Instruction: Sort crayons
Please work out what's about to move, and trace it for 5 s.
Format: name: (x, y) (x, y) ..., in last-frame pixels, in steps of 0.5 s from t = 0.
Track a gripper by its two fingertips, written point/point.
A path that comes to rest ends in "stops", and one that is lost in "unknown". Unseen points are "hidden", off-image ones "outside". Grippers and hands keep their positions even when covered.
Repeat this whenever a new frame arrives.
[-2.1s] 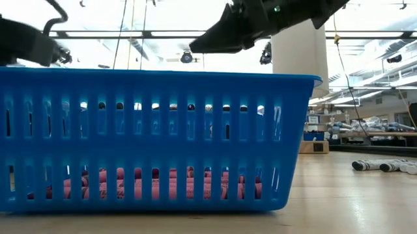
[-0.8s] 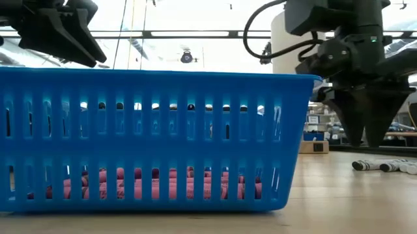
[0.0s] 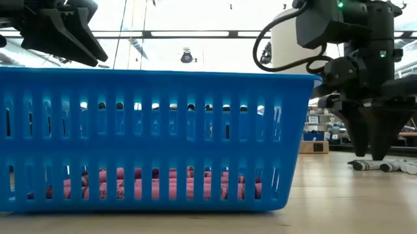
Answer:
black crayon: (372, 162) (366, 162) (366, 162) (367, 162) hidden hidden hidden (181, 1) hidden hidden hidden
robot's left gripper: (106, 58)/(97, 63) (106, 58)/(97, 63) (106, 58)/(97, 63) (107, 57)/(98, 61) (107, 57)/(98, 61) (107, 57)/(97, 60) (111, 55)/(98, 56) (154, 19)/(146, 12) outside outside outside
robot's right gripper: (378, 159)/(363, 156) (370, 157)/(357, 154) (373, 165)/(361, 161) (370, 169)/(364, 167) (336, 152)/(335, 152) (285, 121)/(285, 121) (233, 77)/(232, 77) outside outside outside outside

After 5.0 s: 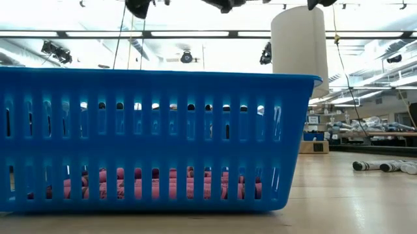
black crayon: hidden (124, 9) (62, 57) hidden hidden hidden hidden hidden hidden hidden hidden
black crayon: (401, 166) (401, 166) (401, 166) (401, 166) (401, 166) (401, 166) (401, 166) (401, 166) (398, 162) (388, 152) (378, 142)
black crayon: (390, 162) (390, 162) (390, 162) (390, 162) (390, 162) (390, 162) (390, 162) (390, 162) (387, 162) (379, 162) (371, 162)
black crayon: (376, 165) (376, 165) (376, 165) (376, 165) (376, 165) (376, 165) (376, 165) (376, 165) (374, 165) (370, 165) (366, 165)
robot's left gripper: outside (121, 34)/(119, 31) (46, 75)/(42, 72) (1, 126)/outside outside (28, 91)/outside (78, 83)/(60, 78) (95, 84)/(80, 81) (95, 84)/(80, 81) (95, 84)/(80, 81) (98, 81)/(83, 76)
robot's right gripper: outside (188, 16)/(188, 18) (199, 44)/(198, 45) (202, 51)/(202, 52) (215, 68)/(213, 69) (307, 126)/(296, 126) (373, 135)/(357, 136) outside/(410, 151) outside outside outside

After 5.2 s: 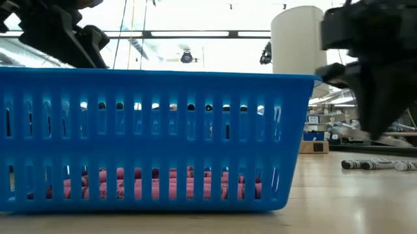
black crayon: (375, 138) (288, 105) (217, 63) (195, 33) (192, 28) (182, 33) (167, 43) (60, 34) hidden hidden hidden
robot's left gripper: (107, 76)/(94, 72) (128, 53)/(113, 45) (172, 23)/(164, 17) (184, 7)/outside (189, 4)/outside (188, 1)/outside (172, 19)/(171, 17) (88, 21)/(84, 15) outside outside outside
robot's right gripper: (373, 140)/(370, 139) (287, 116)/(286, 115) (211, 61)/(211, 61) (191, 26)/(191, 26) (189, 21)/(189, 22) (188, 16)/(188, 17) (197, 42)/(197, 44) (204, 57)/(204, 57) stops

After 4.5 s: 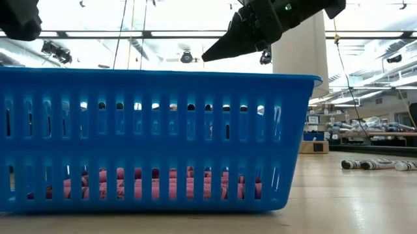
black crayon: (368, 162) (368, 162) (368, 162) (368, 162) (368, 162) (360, 162) (353, 161) (343, 160) hidden hidden hidden
robot's left gripper: outside outside (25, 42)/outside (103, 49)/(84, 37) (121, 59)/(106, 52) (120, 59)/(105, 52) (120, 60)/(104, 52) (119, 61)/(104, 52) (130, 66)/(120, 59) (134, 67)/(123, 59) (154, 58)/(146, 51)
robot's right gripper: (204, 58)/(204, 58) (204, 58)/(204, 58) (238, 100)/(236, 99) (317, 138)/(310, 136) (363, 144)/(353, 144) (357, 159)/(346, 158) (350, 165)/(340, 163) (340, 170)/(336, 168) (287, 140)/(285, 139) (230, 95)/(230, 95) (194, 21)/(194, 21)

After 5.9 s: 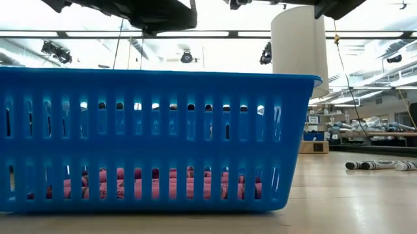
black crayon: (193, 2) (193, 3) (193, 4) (176, 12) (135, 29) (82, 51) (39, 64) hidden hidden hidden hidden
robot's left gripper: (194, 23)/(194, 16) (200, 11)/(200, 5) (200, 8)/(200, 6) (189, 10)/(189, 8) (144, 47)/(142, 45) (85, 73)/(81, 71) (25, 94)/(21, 92) (15, 121)/(10, 121) outside outside (47, 105)/(29, 104)
robot's right gripper: outside outside outside (188, 4)/(189, 9) (189, 24)/(190, 28) stops

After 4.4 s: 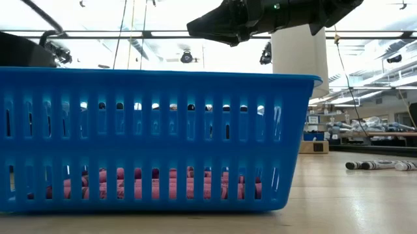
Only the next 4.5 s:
black crayon: (368, 165) (368, 165) (368, 165) (368, 165) (368, 165) (368, 165) (365, 165) (350, 163) (347, 160) (338, 152)
robot's left gripper: outside (29, 114)/(10, 113) (93, 83)/(81, 87) (112, 68)/(104, 75) (127, 69)/(122, 76) (132, 73)/(128, 80) (131, 74)/(127, 81) (128, 75)/(123, 81) stops
robot's right gripper: (189, 26)/(190, 30) (189, 27)/(190, 31) (200, 59)/(200, 62) (259, 96)/(255, 99) (345, 121)/(331, 124) (353, 157)/(339, 155) (351, 165)/(339, 161) (350, 166)/(339, 163) (360, 170)/(352, 169) (347, 169)/(346, 169)

